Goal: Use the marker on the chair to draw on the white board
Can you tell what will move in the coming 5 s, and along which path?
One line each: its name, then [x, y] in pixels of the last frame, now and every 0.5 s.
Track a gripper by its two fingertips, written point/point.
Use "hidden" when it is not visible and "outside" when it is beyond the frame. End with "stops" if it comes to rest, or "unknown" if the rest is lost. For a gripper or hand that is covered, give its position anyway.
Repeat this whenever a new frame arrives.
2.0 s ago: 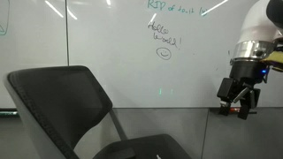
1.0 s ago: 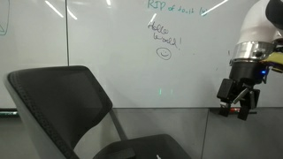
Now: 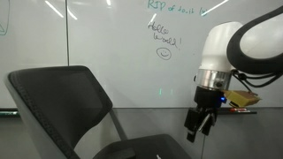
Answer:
gripper: [204, 134]/[191, 141] [191, 135]/[179, 146] [184, 143]/[170, 155] [176, 152]/outside outside outside outside outside outside outside outside

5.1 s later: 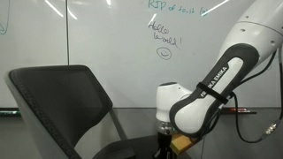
white marker with purple cap: hidden [171, 148] [178, 123] [186, 107] [191, 95] [197, 85] [196, 78] [194, 78] [191, 80] [187, 81] [189, 84]
gripper: outside [172, 152]/[169, 154] [179, 123]/[175, 124] [189, 109]/[186, 110] [192, 96]/[189, 97] [199, 86]/[196, 87] [197, 79]/[194, 79] [196, 79]/[193, 80] [192, 81]/[190, 82] [189, 82]/[186, 83] [187, 76]/[184, 77]

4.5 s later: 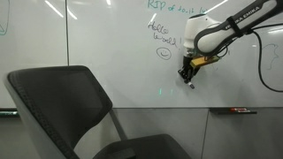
white marker with purple cap: [187, 81] [189, 84] [191, 86] [203, 87] [205, 94] [200, 98] [191, 100] [184, 98] [181, 97] [178, 92] [177, 95]
gripper: [189, 82]/[186, 83] [187, 76]/[184, 77] [188, 85]/[186, 86] [204, 87]/[202, 88] [209, 95]/[206, 95] [200, 104]/[198, 105] [192, 103]/[190, 103] [186, 100]/[184, 100] [182, 98]/[180, 99] [180, 93]/[177, 94] [178, 96]/[176, 97]

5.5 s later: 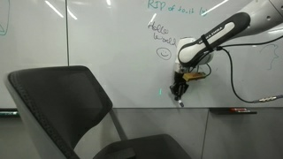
white marker with purple cap: [178, 98] [182, 98] [185, 98] [186, 98] [186, 99] [185, 99] [188, 93] [193, 86] [198, 79] [196, 82] [193, 85]
gripper: [179, 100]/[177, 100] [181, 101]/[179, 102] [187, 101]/[184, 102] [191, 99]/[189, 100] [189, 101]/[187, 102] [187, 101]/[185, 102] [184, 99]/[182, 100] [193, 89]/[190, 90] [201, 81]/[198, 81] [199, 82]/[197, 83] [194, 87]/[192, 88]

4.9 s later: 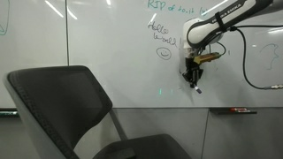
white marker with purple cap: [193, 85] [192, 85] [192, 83] [193, 81] [194, 79] [193, 79] [193, 80] [192, 79] [191, 78] [187, 79] [181, 93]
gripper: [195, 87]/[193, 88] [194, 86]/[192, 87] [195, 85]/[192, 86] [195, 84]/[192, 85] [197, 82]/[194, 82] [196, 81]/[193, 82] [196, 82]/[193, 83] [196, 81]/[193, 82] [194, 79]/[192, 80] [190, 81]/[188, 81] [182, 95]/[180, 95]

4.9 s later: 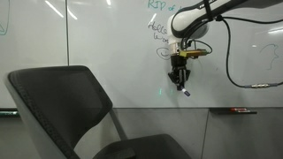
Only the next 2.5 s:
white marker with purple cap: [180, 87] [184, 111] [184, 134] [179, 149] [176, 155] hidden
gripper: [183, 89]/[180, 90] [185, 111]/[182, 112] [187, 137]/[184, 139] [181, 152]/[178, 153] outside outside

